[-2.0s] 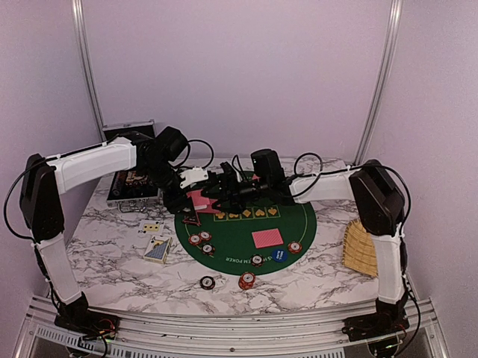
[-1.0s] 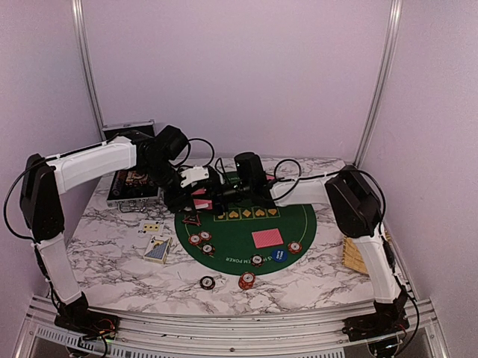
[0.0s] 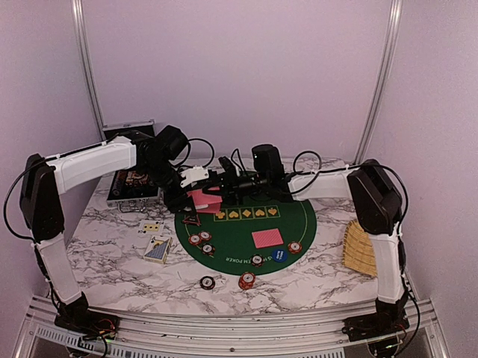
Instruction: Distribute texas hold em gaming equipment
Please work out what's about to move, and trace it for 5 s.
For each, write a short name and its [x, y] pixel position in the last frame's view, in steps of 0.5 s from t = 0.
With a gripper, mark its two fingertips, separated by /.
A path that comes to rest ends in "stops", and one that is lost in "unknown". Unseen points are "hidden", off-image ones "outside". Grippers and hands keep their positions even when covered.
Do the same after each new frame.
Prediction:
red-backed playing card: [207, 196] [220, 200] [233, 203] [256, 224] [267, 235] [274, 236] stops
robot's right gripper: [205, 191]/[208, 196] [210, 193]/[211, 194] [229, 194]/[229, 194] [262, 219]/[262, 219] [274, 229]/[274, 229] [280, 232]/[283, 233] [280, 221]/[293, 223] [235, 191]/[251, 202] [206, 193]/[218, 207] [192, 194]/[202, 209] [188, 198]/[195, 210]

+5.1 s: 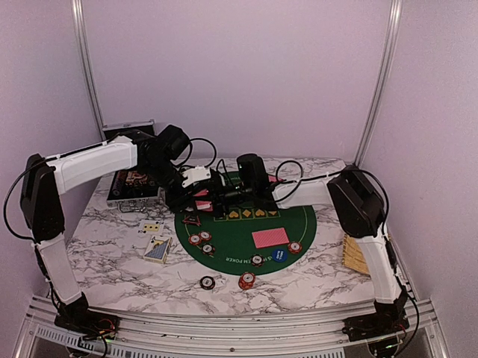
red-backed card deck: [201, 199] [201, 199] [201, 199] [198, 199] [193, 198] [189, 198] [183, 197] [177, 196] [177, 194] [178, 193] [183, 196]
red-backed playing card: [201, 198] [204, 197] [205, 196] [213, 194] [226, 190] [238, 186] hidden hidden hidden [235, 214] [235, 214]
red-backed playing card: hidden hidden hidden hidden hidden [188, 196] [183, 195] [177, 195] [177, 193] [178, 191] [183, 194]
robot's left gripper: [194, 198]/[196, 215] [194, 199]/[197, 215] [194, 199]/[197, 215] [193, 199]/[196, 215] [187, 197]/[190, 213] [183, 197]/[186, 213] [172, 199]/[176, 214] [169, 196]/[173, 212] [170, 194]/[174, 210] [171, 193]/[175, 209] [176, 197]/[179, 213]
robot's right gripper: [190, 198]/[197, 210] [199, 195]/[205, 206] [210, 191]/[214, 198] [212, 193]/[213, 194] [233, 184]/[233, 184] [242, 171]/[242, 171] [237, 185]/[237, 185] [233, 202]/[233, 202] [231, 227]/[235, 217] [243, 196]/[260, 181] [244, 187]/[258, 189]

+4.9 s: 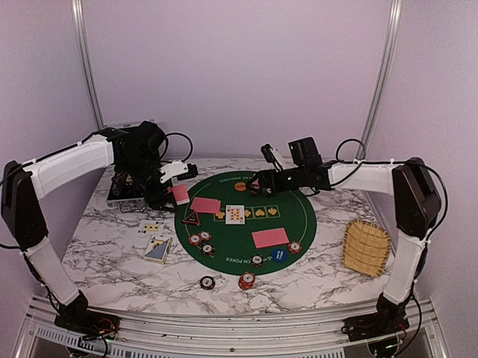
red-backed card deck: [180, 195] [196, 200] [197, 200] [199, 199] [200, 198] [200, 199] [200, 202] [198, 202] [197, 201] stops
red-backed playing card: [180, 193] [196, 198] [197, 198] [199, 197] [200, 197] [200, 198] [201, 200] [202, 200] [202, 199] [204, 197] [210, 192]
robot's left gripper: [173, 195]/[177, 211] [188, 199]/[190, 216] [191, 199]/[193, 216] [191, 200]/[193, 216] [194, 197]/[196, 214] [194, 198]/[196, 215] [193, 201]/[195, 218] [191, 201]/[193, 217] [189, 198]/[191, 214] stops
robot's right gripper: [246, 187]/[262, 185] [226, 194]/[238, 204] [209, 198]/[218, 210] [206, 194]/[212, 207] [197, 195]/[203, 208] [192, 196]/[197, 210] [191, 198]/[197, 210] [200, 197]/[205, 207] [205, 195]/[207, 201] [207, 196]/[207, 197] [212, 191]/[212, 191]

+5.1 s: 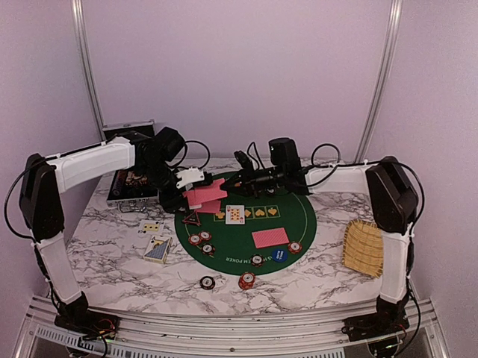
red-backed card deck: [193, 199] [187, 201] [184, 199] [183, 200] [182, 201] [183, 201] [184, 202] stops
red-backed playing card: [211, 191] [246, 178] hidden hidden hidden hidden [242, 217] stops
red-backed playing card: [193, 198] [187, 200] [184, 198] [183, 199] [182, 200] [183, 200] [184, 201] stops
robot's left gripper: [185, 198]/[188, 214] [178, 201]/[182, 217] [175, 199]/[179, 215] [174, 201]/[177, 217] [174, 202]/[177, 217] [174, 202]/[178, 217] [176, 202]/[179, 218] [177, 203]/[180, 218] [178, 200]/[181, 216] stops
robot's right gripper: [222, 188]/[222, 188] [252, 176]/[252, 176] [242, 191]/[242, 191] [246, 207]/[246, 207] [242, 219]/[242, 217] [238, 228]/[244, 211] [245, 198]/[260, 186] [243, 225]/[258, 214] [245, 227]/[259, 216] [246, 221]/[260, 211] [225, 202]/[241, 198]

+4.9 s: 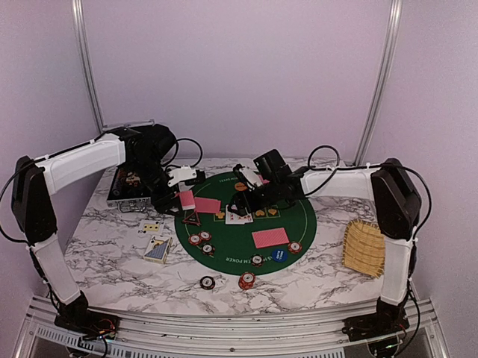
red-backed card deck: [187, 200] [192, 202] [194, 199] [196, 199] [197, 200] [197, 201] [196, 202] [196, 202] [194, 201] [190, 201] [186, 201]
red-backed playing card: [187, 198] [192, 201] [194, 197] [196, 198] [198, 199] [199, 200] [201, 201] [201, 200] [209, 195] hidden hidden
robot's left gripper: [180, 200]/[182, 216] [185, 203]/[186, 219] [187, 199]/[188, 215] [189, 198]/[191, 214] [190, 199]/[192, 216] [189, 200]/[191, 216] [188, 201]/[190, 217] [187, 202]/[189, 218] [186, 200]/[189, 216] [181, 201]/[184, 216] [178, 200]/[181, 216]
robot's right gripper: [230, 209]/[246, 203] [208, 182]/[217, 190] [205, 188]/[212, 198] [195, 198]/[201, 210] [188, 194]/[193, 207] [193, 198]/[197, 207] [200, 198]/[204, 206] [206, 198]/[206, 198] [216, 193]/[216, 193] [245, 167]/[245, 167] [254, 182]/[254, 182]

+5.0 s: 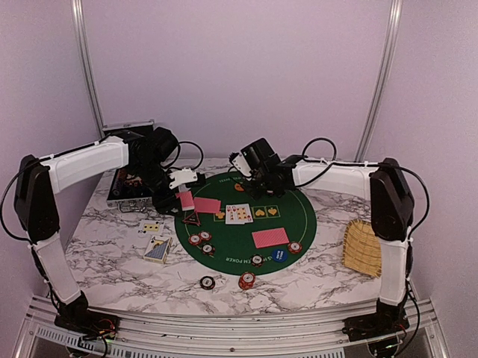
red-backed card deck: [186, 201] [185, 201] [185, 201] [186, 200] [187, 199] [192, 196] [194, 196] [197, 196] stops
red-backed playing card: [186, 199] [185, 199] [185, 199] [186, 198] [187, 197] [192, 195] [194, 194] [197, 194] [199, 195] [200, 196] [203, 197]
robot's left gripper: [178, 200]/[181, 216] [177, 200]/[180, 216] [177, 200]/[180, 216] [177, 200]/[180, 216] [179, 197]/[182, 213] [184, 195]/[187, 212] [187, 194]/[190, 210] [189, 194]/[192, 211] stops
robot's right gripper: [254, 182]/[254, 182] [245, 203]/[245, 203] [242, 218]/[247, 207] [242, 186]/[265, 168] [241, 166]/[260, 171] [215, 189]/[226, 200] [204, 190]/[212, 203] [195, 189]/[201, 202] [187, 194]/[193, 207] [197, 195]/[201, 205] [205, 195]/[206, 198]

